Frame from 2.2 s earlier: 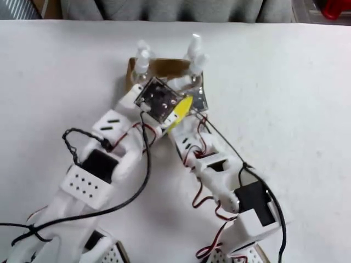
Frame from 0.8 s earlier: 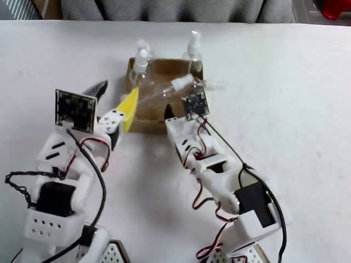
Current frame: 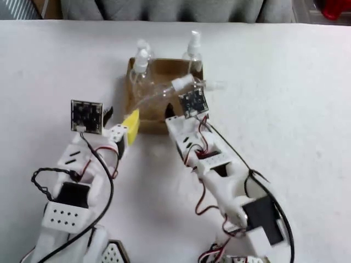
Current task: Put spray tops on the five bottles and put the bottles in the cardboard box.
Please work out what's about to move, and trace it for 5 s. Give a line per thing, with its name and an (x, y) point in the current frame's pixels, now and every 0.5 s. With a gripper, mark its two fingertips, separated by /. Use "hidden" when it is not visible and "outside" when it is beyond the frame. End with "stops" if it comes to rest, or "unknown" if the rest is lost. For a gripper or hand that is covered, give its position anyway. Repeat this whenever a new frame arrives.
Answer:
left gripper: (112, 106)/(138, 109) (113, 108)/(139, 110) (94, 116)/(119, 114) (56, 131)/(76, 123) (52, 134)/(59, 131) stops
right gripper: (169, 102)/(186, 98) (184, 97)/(200, 93) (189, 89)/(202, 85) (180, 80)/(187, 76) (168, 83)/(178, 78) (170, 85)/(179, 79) (173, 87)/(180, 79) (173, 90)/(180, 81) (171, 89)/(178, 79) stops

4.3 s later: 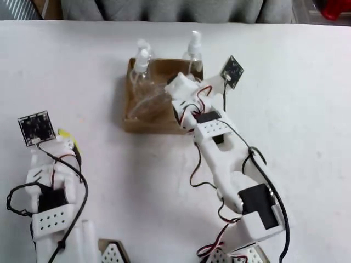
clear spray bottle: (159, 95) (158, 95) (157, 94) (158, 93) (158, 93) (158, 93) (157, 94) (156, 94) (155, 95) (146, 95) (136, 97)
right gripper: (169, 89)/(177, 77) (170, 88)/(177, 77) (171, 86)/(177, 76) (171, 86)/(177, 76) (172, 85)/(178, 75) (172, 86)/(178, 76) (168, 87)/(174, 78) (166, 87)/(173, 79) (163, 88)/(172, 81) (150, 83)/(160, 83) (132, 87)/(145, 86)

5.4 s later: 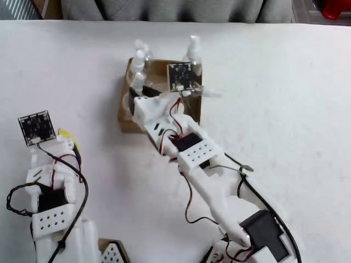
right gripper: (130, 87)/(143, 85) (121, 88)/(135, 84) (120, 87)/(133, 82) (120, 86)/(134, 80) (120, 85)/(135, 78) (121, 85)/(135, 78) (124, 84)/(138, 77) (166, 83)/(182, 77) (210, 92)/(222, 84) (220, 98)/(228, 89) (218, 98)/(226, 89)

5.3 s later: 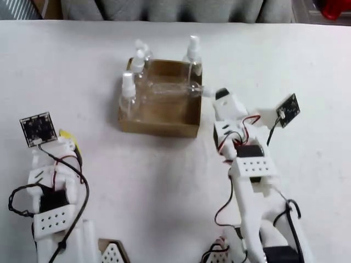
clear spray bottle: (180, 90) (180, 90) (180, 90) (180, 90) (180, 90) (180, 90) (180, 90) (177, 90) (172, 90) (170, 91) (169, 93)
right gripper: (217, 98)/(224, 89) (216, 98)/(224, 89) (215, 95)/(223, 86) (215, 92)/(222, 82) (214, 91)/(221, 79) (213, 89)/(219, 79) (214, 87)/(220, 78) (213, 86)/(219, 78) (207, 84)/(213, 75) (201, 82)/(207, 73) (196, 82)/(202, 73)

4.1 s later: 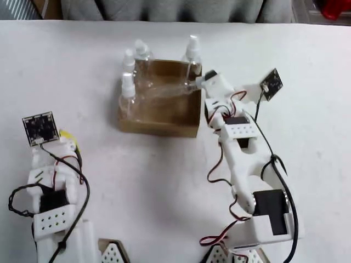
clear spray bottle: (171, 90) (170, 91) (169, 93) (167, 95) (161, 98) (159, 99) (157, 97) (151, 97) (149, 97) stops
left gripper: (55, 133)/(61, 130) (55, 133)/(61, 130) (55, 133)/(61, 130) (55, 133)/(61, 130) (55, 133)/(61, 130) (55, 133)/(61, 130) (55, 133)/(61, 130) (55, 133)/(61, 130) (55, 133)/(61, 130) (57, 133)/(63, 131) (62, 134)/(68, 132)
right gripper: (206, 83)/(212, 74) (200, 82)/(206, 73) (195, 82)/(201, 72) (186, 82)/(194, 73) (167, 85)/(179, 80) (160, 83)/(176, 81) (159, 76)/(178, 74) (146, 73)/(166, 71) (143, 75)/(162, 73) (143, 79)/(162, 75) (154, 89)/(172, 84)

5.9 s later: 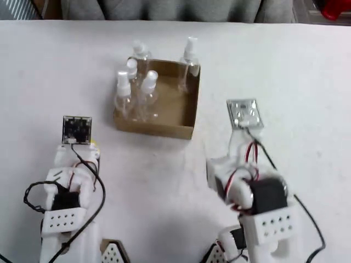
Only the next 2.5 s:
left gripper: (86, 141)/(92, 140) (91, 148)/(97, 148) (99, 157)/(104, 157) (99, 163)/(104, 164) (99, 166)/(104, 167) (99, 166)/(104, 167)
right gripper: (208, 162)/(221, 159) (210, 169)/(221, 167) (212, 174)/(219, 174) (212, 176)/(219, 175) (213, 181)/(219, 180) (213, 182)/(218, 181)

